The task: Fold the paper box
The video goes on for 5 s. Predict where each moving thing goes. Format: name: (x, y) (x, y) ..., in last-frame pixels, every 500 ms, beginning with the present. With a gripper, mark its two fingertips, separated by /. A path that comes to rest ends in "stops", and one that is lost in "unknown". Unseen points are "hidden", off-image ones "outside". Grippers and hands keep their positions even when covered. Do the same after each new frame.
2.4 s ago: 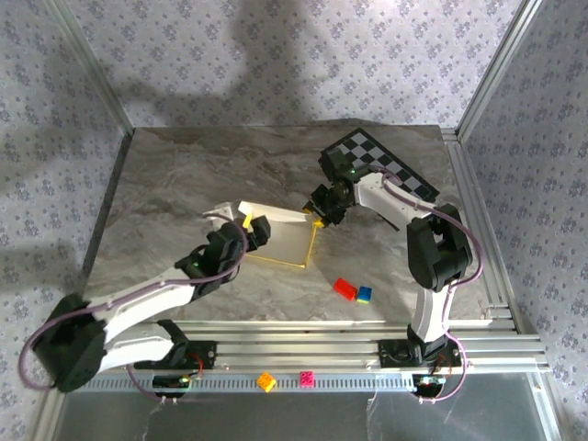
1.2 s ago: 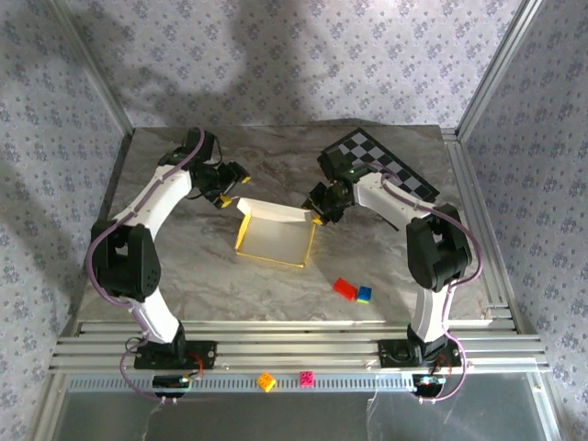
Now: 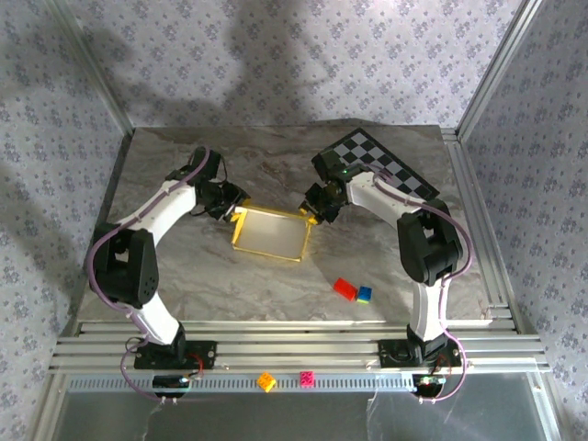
yellow paper box: (271, 232) (272, 233) (271, 233) (272, 235) (272, 237) (273, 240) (271, 243) (272, 244) (270, 245) (268, 247) (266, 251)
robot's left gripper: (240, 214)/(247, 204) (239, 221)/(246, 211) (239, 229)/(244, 218) (232, 249)/(244, 230) (223, 239)/(233, 226) (226, 253)/(236, 243) (228, 266)/(237, 258) (230, 265)/(240, 257) (224, 255)/(236, 248) (229, 267)/(239, 261) (229, 274)/(240, 268)
robot's right gripper: (304, 213)/(309, 219) (304, 214)/(308, 218) (303, 218)/(307, 221) (303, 220)/(306, 223) (303, 221)/(310, 226) (307, 226)/(314, 230) (309, 242)/(313, 245) (308, 248)/(313, 250) (310, 249)/(317, 251) (306, 253)/(313, 256) (304, 264)/(312, 266)

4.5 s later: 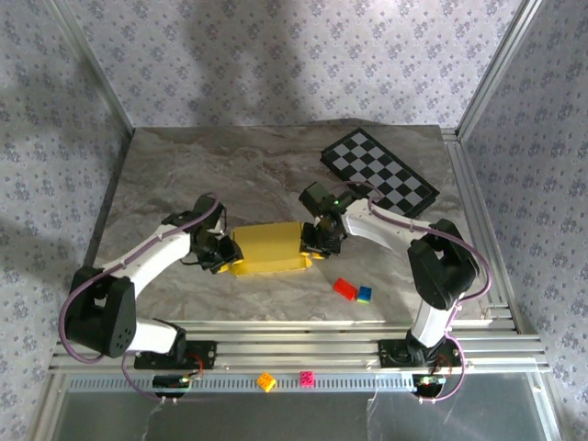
robot's left gripper: (229, 267)/(239, 261) (229, 274)/(240, 268) (230, 275)/(240, 269) (231, 274)/(241, 268) (233, 276)/(245, 267) (234, 276)/(243, 269) (235, 275)/(241, 270) (234, 275)/(241, 270) (223, 261)/(232, 253) (223, 247)/(229, 242) (227, 247)/(231, 244)
robot's right gripper: (306, 253)/(313, 255) (304, 264)/(312, 266) (303, 265)/(310, 267) (301, 264)/(308, 267) (300, 262)/(306, 265) (300, 263)/(305, 266) (301, 264)/(304, 266) (301, 264)/(304, 266) (300, 262)/(303, 264) stops

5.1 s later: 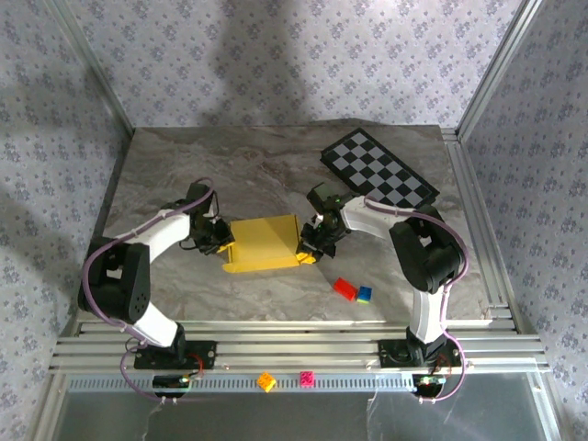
yellow paper box: (264, 243) (264, 243) (266, 242) (266, 241) (269, 239) (278, 246) (278, 243) (279, 241) (280, 238) (281, 233) (283, 229)
robot's left gripper: (227, 246)/(231, 244) (229, 245)/(231, 244) (228, 246)/(232, 243) (231, 244)/(233, 242) (233, 246)/(233, 246) (240, 251)/(240, 251) (242, 251)/(242, 251) (241, 249)/(242, 248) (228, 242)/(244, 222) (218, 242)/(226, 209) (242, 235)/(244, 201)
robot's right gripper: (300, 258)/(303, 260) (300, 258)/(303, 260) (301, 257)/(304, 259) (302, 257)/(305, 258) (304, 236)/(318, 244) (318, 206)/(334, 221) (310, 231)/(323, 254) (309, 230)/(314, 246) (311, 227)/(315, 238) (314, 224)/(317, 235) (317, 223)/(319, 234)

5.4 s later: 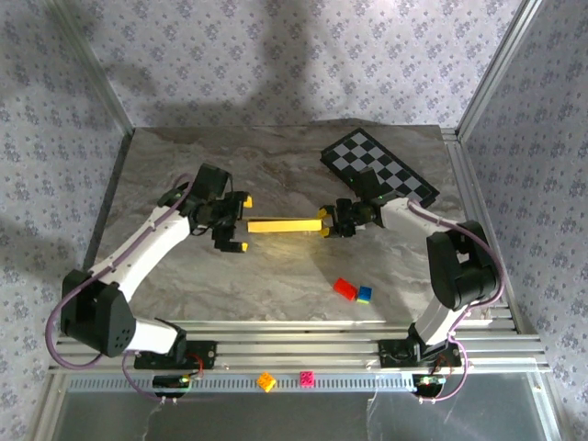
yellow paper box: (284, 225) (288, 224) (288, 223) (284, 222) (278, 226) (275, 227) (272, 226) (269, 224) stops
robot's left gripper: (246, 244)/(250, 209) (261, 231)/(262, 214) (260, 228)/(261, 218) (254, 227)/(255, 219) (249, 229)/(250, 220) (246, 229)/(247, 220) (243, 228)/(244, 217) (217, 205)/(226, 182) (215, 218)/(229, 215) (219, 206)/(235, 209) (227, 203)/(238, 206)
robot's right gripper: (319, 220)/(320, 231) (318, 219)/(320, 231) (318, 216)/(321, 233) (326, 177)/(339, 195) (288, 234)/(300, 208) (277, 229)/(281, 208) (279, 234)/(281, 217) (278, 229)/(280, 216) (279, 227)/(282, 215) stops

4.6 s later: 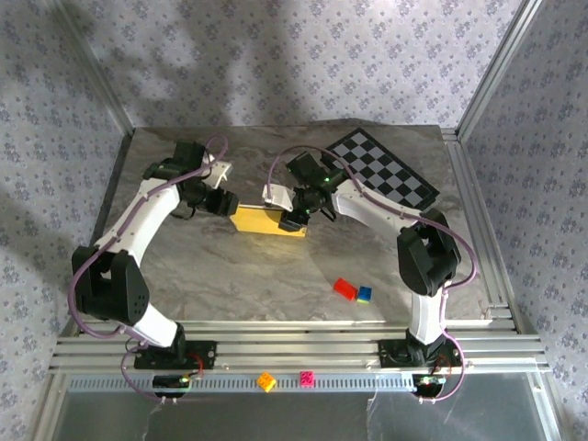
robot's left gripper: (218, 204)/(234, 208) (227, 203)/(238, 206) (222, 200)/(238, 206) (222, 200)/(235, 206) (230, 199)/(236, 202) (232, 194)/(238, 196) (229, 195)/(240, 200) (227, 197)/(237, 202) (233, 197)/(236, 199) (237, 196)/(237, 196) (238, 199)/(238, 199)

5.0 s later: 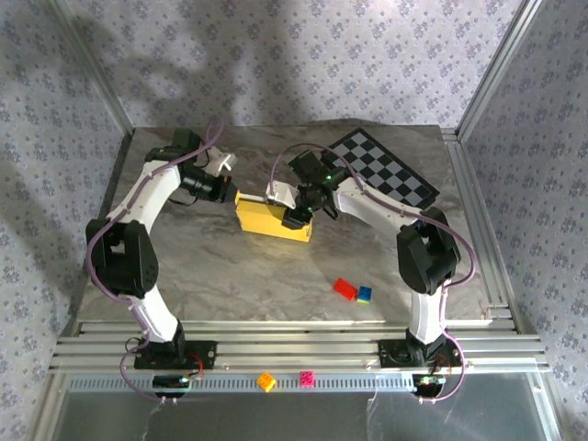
robot's left gripper: (238, 199)/(238, 199) (239, 201)/(239, 201) (239, 201)/(239, 201) (240, 202)/(240, 202) (240, 203)/(240, 203) (241, 202)/(241, 202) (242, 202)/(242, 202) (241, 202)/(241, 202) (241, 203)/(241, 203) (234, 210)/(243, 210) (212, 225)/(220, 210)
robot's right gripper: (285, 222)/(288, 211) (285, 222)/(289, 211) (285, 221)/(289, 210) (285, 222)/(289, 209) (283, 219)/(290, 204) (287, 184)/(301, 179) (270, 194)/(278, 211) (274, 190)/(275, 205) (276, 198)/(278, 208) stops

